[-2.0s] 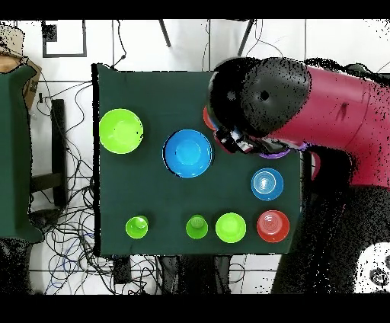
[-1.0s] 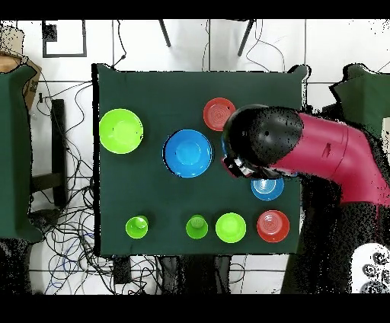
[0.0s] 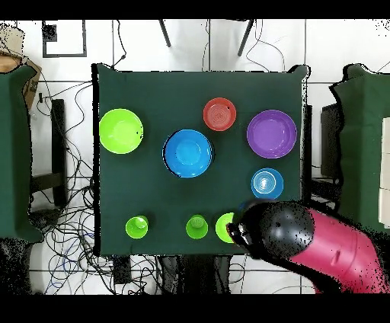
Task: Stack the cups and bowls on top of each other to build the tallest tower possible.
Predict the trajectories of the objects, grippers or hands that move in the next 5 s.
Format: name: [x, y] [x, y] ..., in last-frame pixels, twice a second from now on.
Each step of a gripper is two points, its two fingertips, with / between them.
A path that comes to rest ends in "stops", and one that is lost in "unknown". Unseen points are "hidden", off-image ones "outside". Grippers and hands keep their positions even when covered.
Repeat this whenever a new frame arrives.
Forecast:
gripper: [245, 227]/[259, 219] [251, 256]/[265, 250] [257, 278]/[272, 272] [273, 284]/[287, 276] [287, 283]/[302, 275] [296, 265]/[312, 258] [280, 249]/[294, 241] [261, 229]/[273, 220] [253, 209]/[264, 198] [242, 200]/[252, 190] [233, 194]/[243, 185]

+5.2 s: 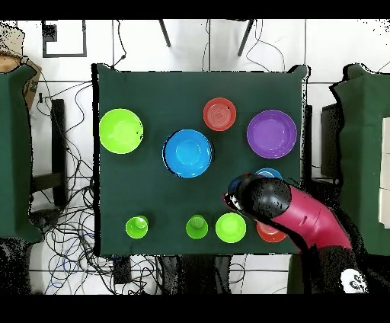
gripper: [233, 195]/[243, 186] [243, 201]/[252, 192] [243, 219]/[252, 210] [234, 228]/[242, 219] [228, 229]/[237, 220] [227, 230]/[235, 221] [225, 229]/[233, 220] [222, 228]/[229, 218] [220, 227]/[227, 218] [218, 227]/[225, 217] [209, 224]/[215, 214]

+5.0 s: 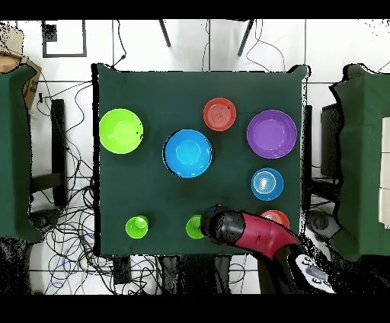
gripper: [209, 224]/[215, 214] [199, 222]/[205, 212] [197, 221]/[203, 211] [198, 221]/[204, 211] [196, 227]/[202, 217] [196, 232]/[202, 222] [198, 233]/[205, 224] [199, 231]/[205, 222] [200, 231]/[206, 222] stops

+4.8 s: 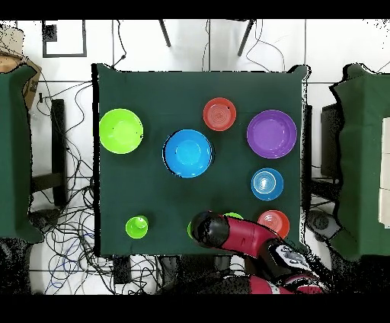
green plastic cup: [198, 228] [198, 228] [199, 229] [202, 234] [204, 234] [206, 231] [209, 227] [210, 222] [213, 217] [216, 211] [224, 199]
gripper: [201, 229]/[208, 220] [203, 231]/[210, 221] [207, 229]/[210, 226] [208, 229]/[208, 229] [208, 229]/[208, 229] [212, 225]/[212, 225] [217, 217]/[217, 217] [220, 210]/[220, 210] [224, 208]/[224, 208] [227, 203]/[227, 203] [236, 190]/[236, 190]

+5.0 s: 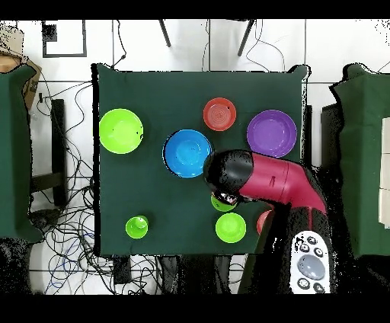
green plastic cup: [224, 199] [226, 188] [221, 177] [212, 170] [209, 168] [207, 166] [202, 163] [200, 158] [199, 154] [198, 151] [195, 150]
gripper: [236, 190]/[236, 190] [241, 177]/[241, 177] [235, 168]/[235, 168] [227, 162]/[227, 162] [225, 162]/[225, 162] [223, 160]/[223, 160] [218, 158]/[218, 158] [217, 154]/[217, 154] [216, 150]/[216, 150] [213, 147]/[213, 147] [211, 148]/[211, 148]

